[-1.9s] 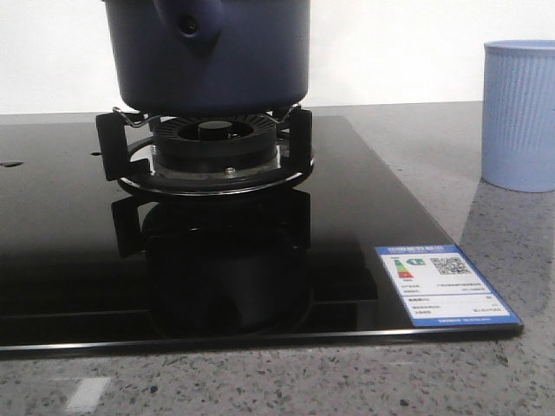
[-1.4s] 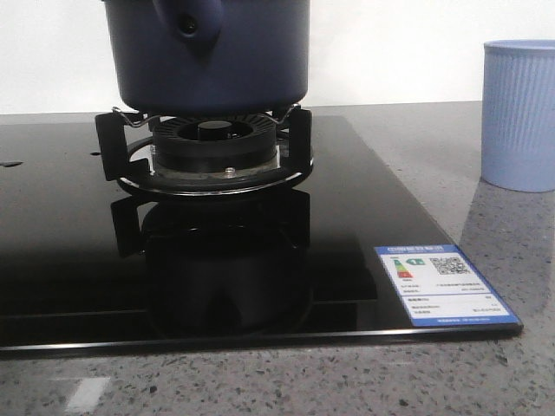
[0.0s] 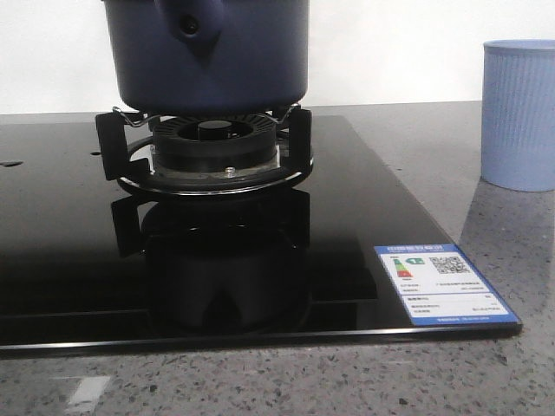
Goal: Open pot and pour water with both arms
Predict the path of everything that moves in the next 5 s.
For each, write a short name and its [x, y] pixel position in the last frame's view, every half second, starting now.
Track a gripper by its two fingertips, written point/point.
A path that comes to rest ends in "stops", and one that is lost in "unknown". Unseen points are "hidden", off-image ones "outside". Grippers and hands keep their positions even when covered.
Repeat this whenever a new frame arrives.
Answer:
light blue ribbed cup: [523, 116] [523, 116] [523, 116] [523, 116] [522, 116] [521, 115] [530, 113] [488, 31] hidden hidden hidden
right gripper: outside outside [537, 92]/[553, 87] [530, 78]/[553, 75] [504, 90]/[552, 85] [479, 102]/[549, 95] [485, 110]/[549, 100] outside outside outside outside

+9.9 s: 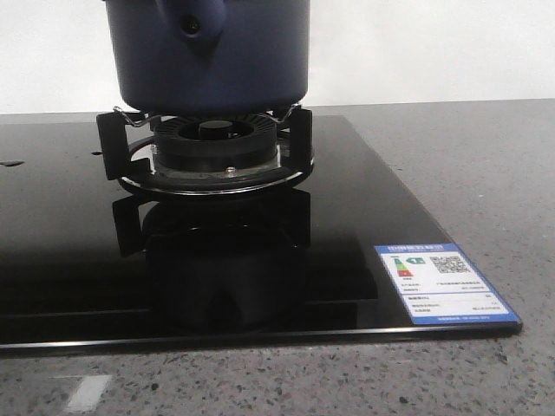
light blue ribbed cup: hidden hidden [520, 63] [527, 105] stops

